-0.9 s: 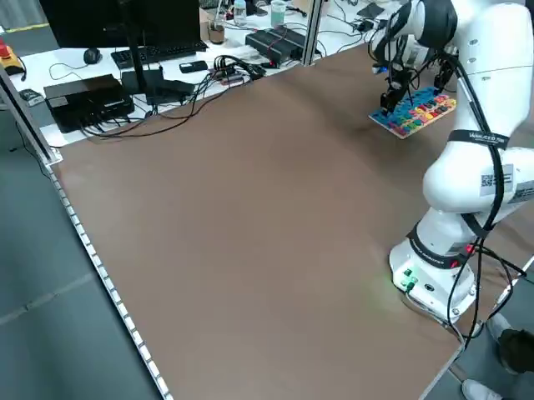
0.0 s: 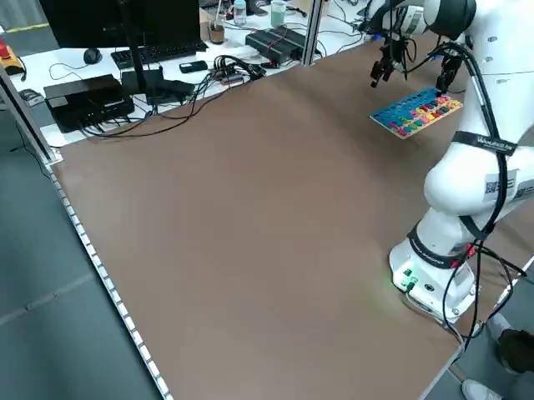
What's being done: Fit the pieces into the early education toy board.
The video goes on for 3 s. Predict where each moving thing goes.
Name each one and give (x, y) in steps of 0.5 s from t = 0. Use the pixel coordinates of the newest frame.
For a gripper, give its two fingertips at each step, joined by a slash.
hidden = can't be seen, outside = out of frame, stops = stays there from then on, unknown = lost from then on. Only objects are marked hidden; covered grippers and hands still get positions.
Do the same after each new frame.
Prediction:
left gripper: (373, 87)/(385, 81) (355, 58)/(370, 50) (330, 38)/(349, 30) (309, 23)/(330, 15) (308, 21)/(330, 14) (307, 19)/(330, 12) (305, 17)/(330, 10)
right gripper: (438, 97)/(444, 93) (437, 82)/(445, 77) (442, 52)/(453, 48) (446, 26)/(461, 22) outside outside outside

